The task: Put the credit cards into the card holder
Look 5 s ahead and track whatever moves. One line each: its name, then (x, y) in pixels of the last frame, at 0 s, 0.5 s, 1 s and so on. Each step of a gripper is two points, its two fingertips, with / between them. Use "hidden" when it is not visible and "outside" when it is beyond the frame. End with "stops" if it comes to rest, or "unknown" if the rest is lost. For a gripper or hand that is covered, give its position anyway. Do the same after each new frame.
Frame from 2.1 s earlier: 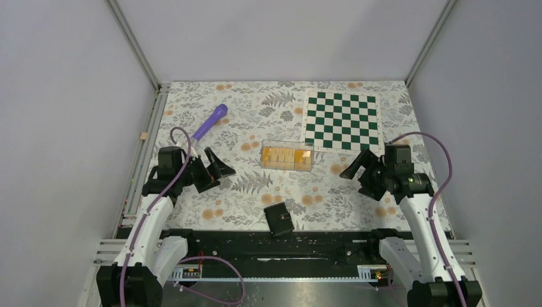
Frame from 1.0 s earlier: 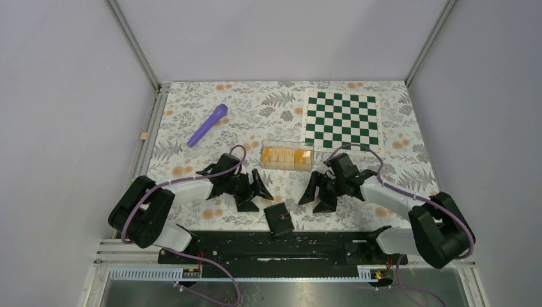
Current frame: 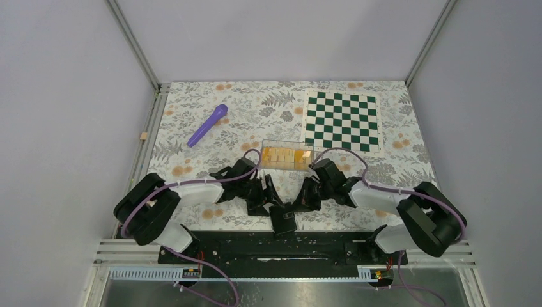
black card holder wallet: (283, 219) (288, 208) (285, 192) (282, 192) (279, 192) (277, 197) stops
robot's left gripper: (269, 214)/(283, 206) (262, 216)/(276, 208) (278, 198)/(285, 193) (282, 194)/(282, 193) (275, 191)/(277, 191) (275, 202)/(276, 202) stops
robot's right gripper: (290, 209)/(290, 209) (295, 198)/(295, 198) (293, 183)/(293, 183) (294, 177)/(296, 180) (290, 178)/(308, 183) (279, 193)/(298, 191) (282, 199)/(292, 198) (306, 205)/(312, 204) (296, 196)/(313, 197) (288, 198)/(297, 200) (291, 197)/(291, 197)

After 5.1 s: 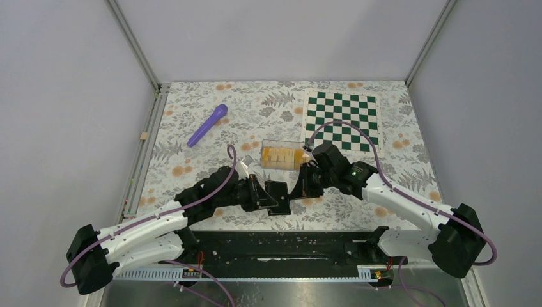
black card holder wallet: (278, 198) (286, 196) (292, 198) (290, 209) (286, 216) (284, 214) (283, 206) (286, 198) stops
robot's left gripper: (276, 204)/(277, 203) (250, 187)/(269, 189) (261, 181)/(270, 206) (290, 184)/(288, 213) (292, 188)/(289, 210) (284, 204)/(284, 205) (283, 190)/(283, 191) (283, 185)/(283, 186) (255, 179)/(271, 187) (254, 196)/(271, 201) (261, 194)/(274, 200)
robot's right gripper: (291, 196)/(291, 196) (297, 182)/(297, 182) (297, 194)/(297, 194) (292, 199)/(292, 199) (291, 200)/(291, 200) (289, 194)/(290, 192) (297, 201)/(303, 188) (290, 191)/(290, 190) (294, 184)/(294, 184) stops

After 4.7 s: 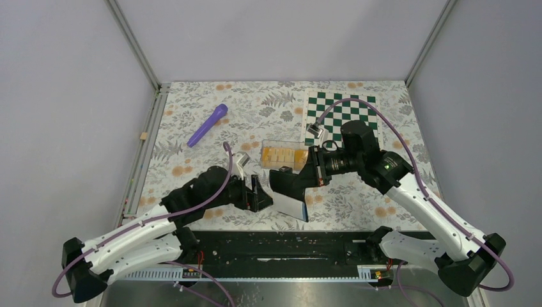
black card holder wallet: (289, 195) (288, 194) (287, 198) (286, 197) (285, 199) (286, 203) (288, 207) (289, 212) (291, 212) (293, 206) (295, 203)
robot's left gripper: (258, 196)/(274, 200) (264, 194)/(275, 200) (268, 189)/(278, 197) (276, 193)/(278, 195) (275, 196)/(275, 197) (279, 202)/(279, 202) (283, 208)/(283, 208) (283, 215)/(283, 216) (282, 213)/(282, 213) (259, 190)/(274, 198) (255, 188)/(271, 194)
robot's right gripper: (291, 185)/(291, 185) (291, 186)/(291, 186) (289, 189)/(289, 189) (287, 186)/(287, 186) (289, 182)/(300, 179) (296, 197)/(309, 186) (294, 201)/(309, 187) (291, 209)/(300, 195) (295, 211)/(295, 210) (294, 205)/(294, 205) (298, 200)/(298, 200)

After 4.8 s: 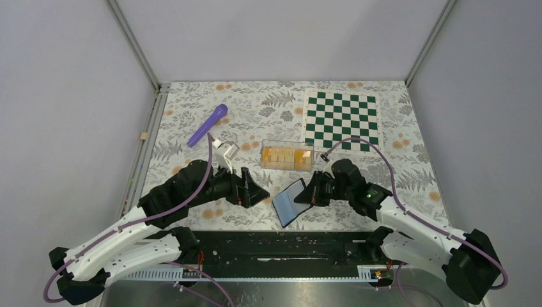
black card holder wallet: (292, 203) (301, 205) (305, 208) (308, 211) stops
clear box of orange cards: (287, 156) (287, 156) (287, 156) (287, 156) (287, 156) (287, 156) (283, 161) (275, 170) (267, 179) stops
robot's left gripper: (253, 186)/(269, 193) (258, 190)/(273, 196) (258, 191)/(273, 197) (251, 191)/(272, 193) (247, 164)/(265, 157) (258, 156)/(268, 153) (256, 167)/(258, 167) (240, 184)/(243, 184) (242, 172)/(254, 171) (270, 177)/(280, 175) (272, 180)/(280, 179)
robot's right gripper: (295, 200)/(295, 200) (306, 200)/(306, 200) (313, 203)/(327, 210) (318, 196)/(335, 201) (310, 200)/(327, 203) (310, 193)/(328, 195) (311, 181)/(329, 183) (306, 183)/(324, 185) (301, 186)/(315, 188) (291, 181)/(300, 184) (291, 184)/(294, 185)

